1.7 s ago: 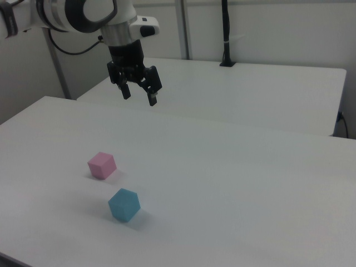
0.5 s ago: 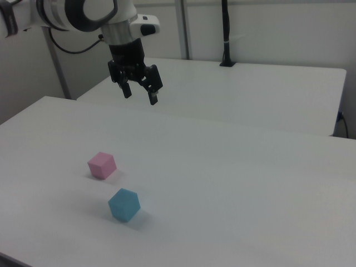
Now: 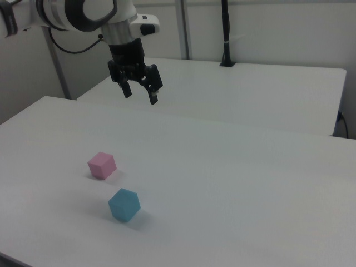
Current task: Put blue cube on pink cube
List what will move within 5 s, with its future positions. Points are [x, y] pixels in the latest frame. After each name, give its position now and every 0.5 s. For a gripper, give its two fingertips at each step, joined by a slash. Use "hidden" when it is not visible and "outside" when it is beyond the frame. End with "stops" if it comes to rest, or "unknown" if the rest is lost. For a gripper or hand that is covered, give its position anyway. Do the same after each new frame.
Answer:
gripper: [155, 103]/[131, 97] [157, 103]/[133, 97] [155, 101]/[131, 95] [128, 92]/[103, 88] [126, 94]/[101, 90] [127, 101]/[102, 97] [123, 111]/[98, 107] [119, 134]/[94, 129] [130, 173]/[105, 166] [133, 193]/[109, 186] [136, 201]/[112, 195]

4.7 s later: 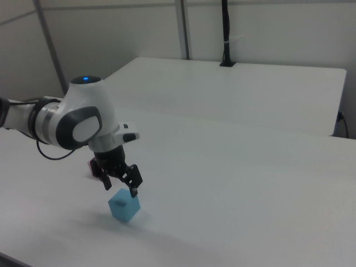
blue cube: [124, 205] [124, 204] [124, 203] [122, 186] [115, 146] [106, 129] [98, 117] [96, 130] [95, 141] [96, 147] [96, 154]
gripper: [135, 196]/[111, 189] [134, 202]/[110, 197] [133, 206]/[115, 202] [131, 197]/[118, 194] [124, 156]/[110, 153] [116, 119]/[101, 116] [104, 117]/[91, 114] [99, 130]/[87, 127] [101, 145]/[89, 142] [102, 157]/[91, 154] [102, 154]/[90, 151]

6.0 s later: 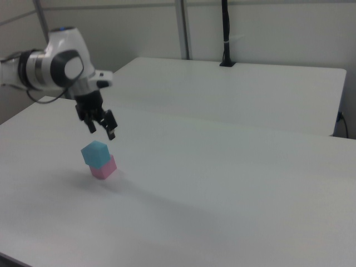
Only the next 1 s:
gripper: [113, 139]/[96, 133] [126, 104]/[105, 99] [136, 95]/[112, 88]

